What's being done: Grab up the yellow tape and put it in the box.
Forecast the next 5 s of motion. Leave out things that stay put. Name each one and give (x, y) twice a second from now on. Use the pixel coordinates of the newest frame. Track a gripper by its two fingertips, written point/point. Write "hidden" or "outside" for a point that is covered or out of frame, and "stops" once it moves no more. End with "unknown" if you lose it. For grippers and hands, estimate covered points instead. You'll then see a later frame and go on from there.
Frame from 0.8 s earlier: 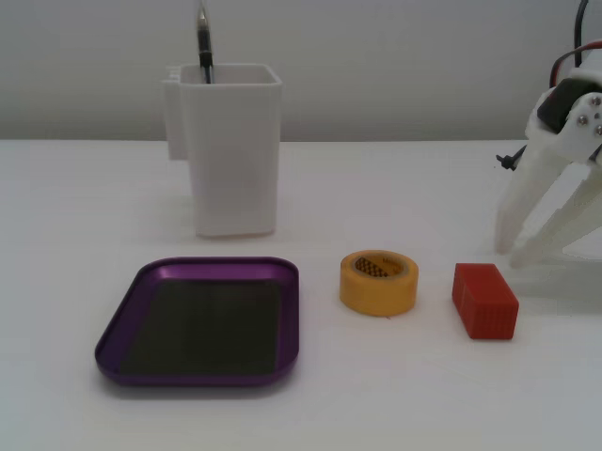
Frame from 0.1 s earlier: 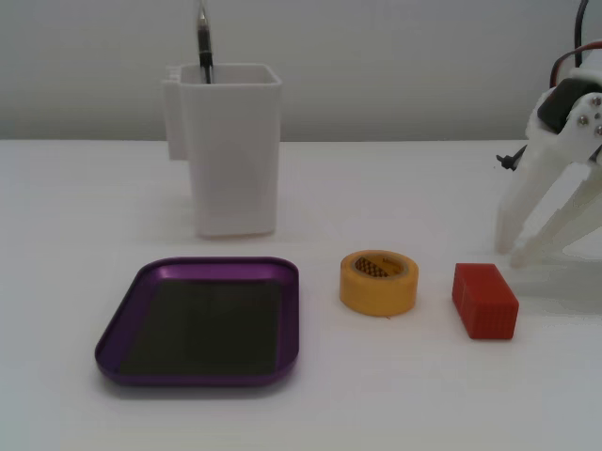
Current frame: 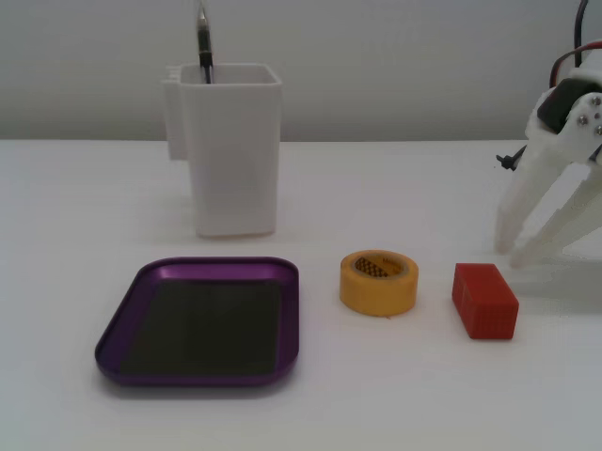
yellow tape roll: (379, 283) (379, 283) (379, 283) (379, 283) (383, 276) (383, 276) (380, 282) (365, 236) (311, 210) (240, 227) (213, 251)
white robot gripper: (501, 252)/(514, 265) (486, 179)/(495, 194) (422, 210)/(468, 213) (373, 257)/(420, 256) (379, 259)/(425, 259) (386, 266)/(432, 265) (389, 278)/(430, 279) (379, 234)/(410, 242) (330, 209)/(358, 223) (259, 226)/(287, 240) outside

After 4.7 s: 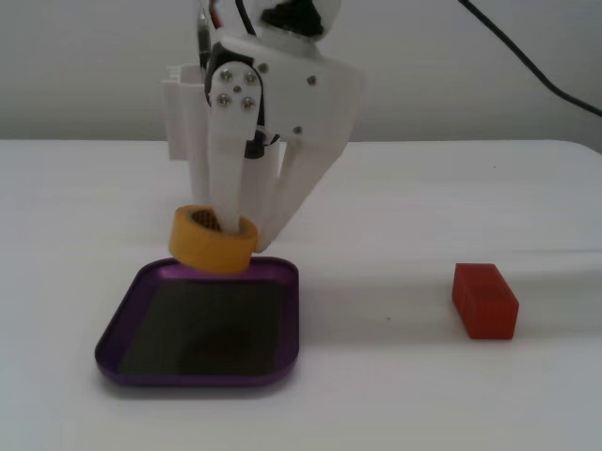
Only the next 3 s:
yellow tape roll: (214, 240) (212, 259) (211, 279) (211, 287) stops
white robot gripper: (230, 240)/(258, 251) outside outside outside outside (452, 199)/(486, 229) (457, 220)/(491, 243)

